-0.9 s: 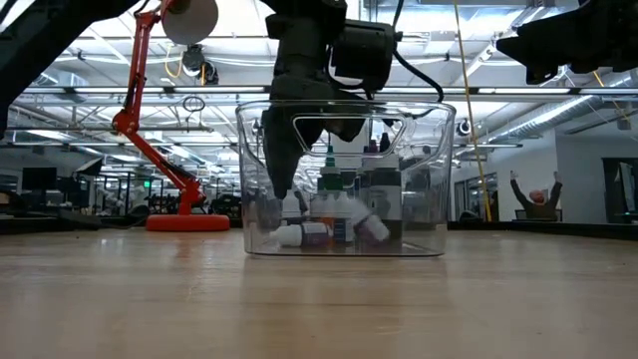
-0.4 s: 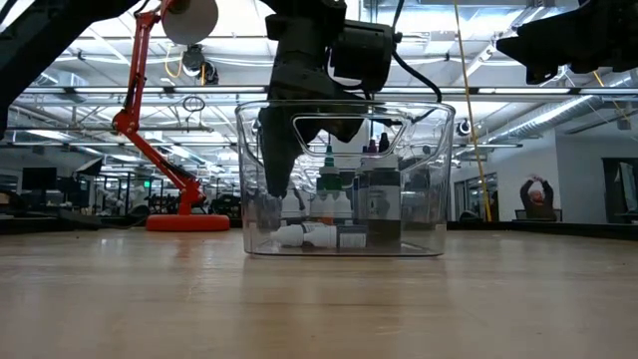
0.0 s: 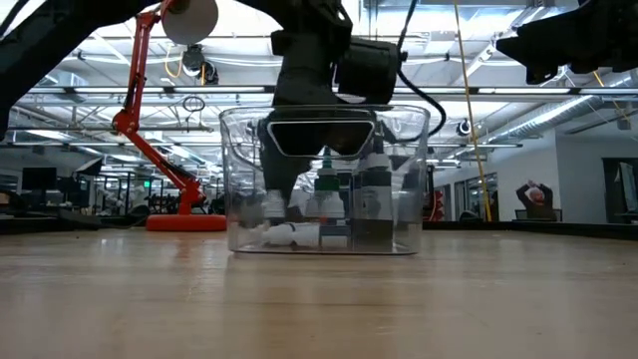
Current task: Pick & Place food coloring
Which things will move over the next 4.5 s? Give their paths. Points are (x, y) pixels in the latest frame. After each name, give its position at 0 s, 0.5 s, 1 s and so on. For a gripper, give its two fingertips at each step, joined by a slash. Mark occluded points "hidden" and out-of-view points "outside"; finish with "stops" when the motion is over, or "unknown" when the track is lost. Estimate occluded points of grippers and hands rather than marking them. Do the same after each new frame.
robot's left gripper: (272, 210)/(273, 208) (275, 201)/(280, 190) (330, 64)/(332, 49) (223, 91)/(216, 76) (171, 120)/(159, 104) (159, 95)/(143, 77) stops
robot's right gripper: (516, 43)/(501, 54) (515, 43)/(500, 55) (517, 38)/(501, 51) (524, 41)/(509, 56) (531, 47)/(515, 61) (535, 61)/(518, 72) (540, 67)/(521, 84) stops

